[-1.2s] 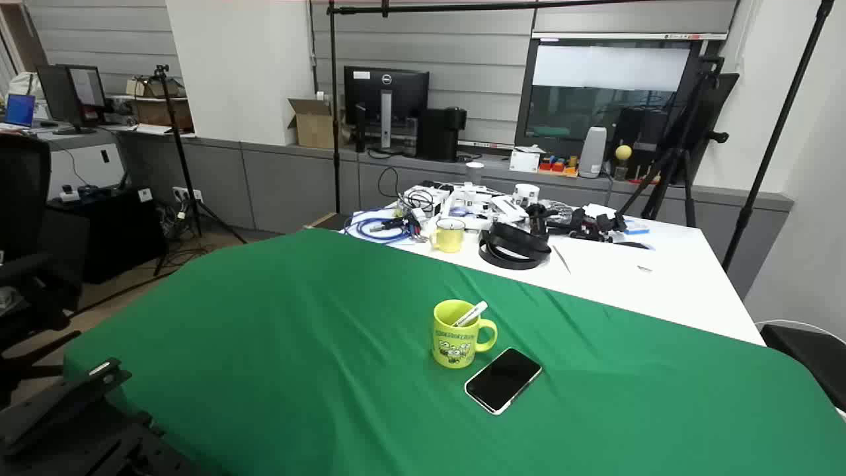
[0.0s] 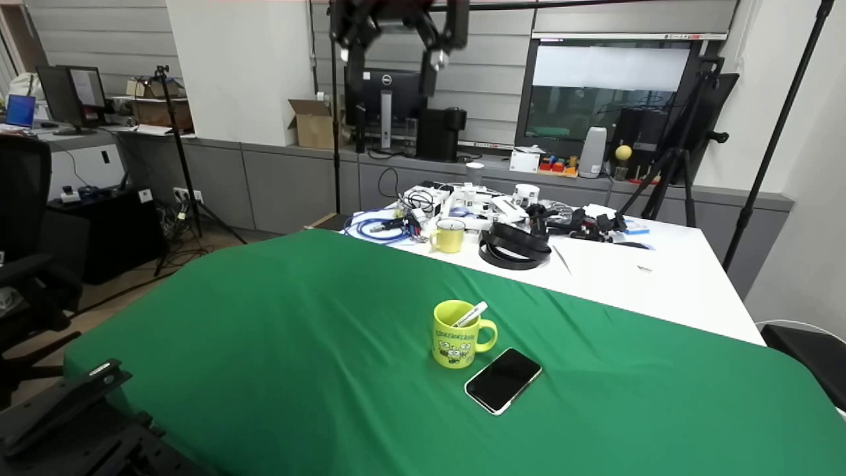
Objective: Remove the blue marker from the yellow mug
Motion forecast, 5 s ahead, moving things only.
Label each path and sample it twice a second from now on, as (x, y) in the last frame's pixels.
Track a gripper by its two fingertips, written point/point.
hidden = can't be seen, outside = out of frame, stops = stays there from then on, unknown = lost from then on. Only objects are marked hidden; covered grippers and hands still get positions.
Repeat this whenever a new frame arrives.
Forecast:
gripper: (425, 94)/(359, 89) (478, 229)/(426, 208) (489, 236)/(439, 214) (509, 208)/(467, 186) (534, 209)/(500, 187) (536, 259)/(506, 238) (532, 272)/(503, 250) (527, 331)/(502, 305) (517, 313)/(496, 288) (501, 314)/(484, 287) (481, 323)/(471, 301)

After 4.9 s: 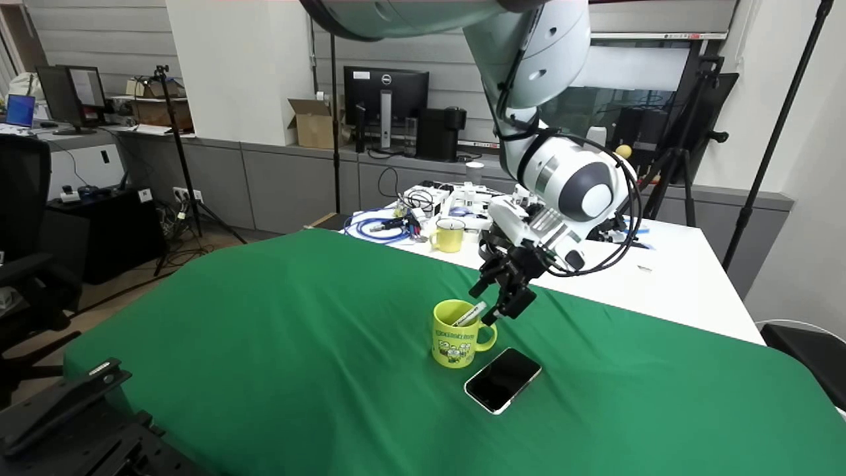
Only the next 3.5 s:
white marker with blue cap: (461, 321) (458, 318) (462, 311) (469, 272) (457, 243) (420, 272) (414, 294) (408, 313)
gripper: (486, 322)/(474, 296) (478, 316)/(473, 304) (480, 309)/(478, 303) (492, 261)/(489, 256) (480, 232)/(478, 227) (440, 269)/(438, 264) (418, 295)/(417, 290) (428, 284)/(422, 271)

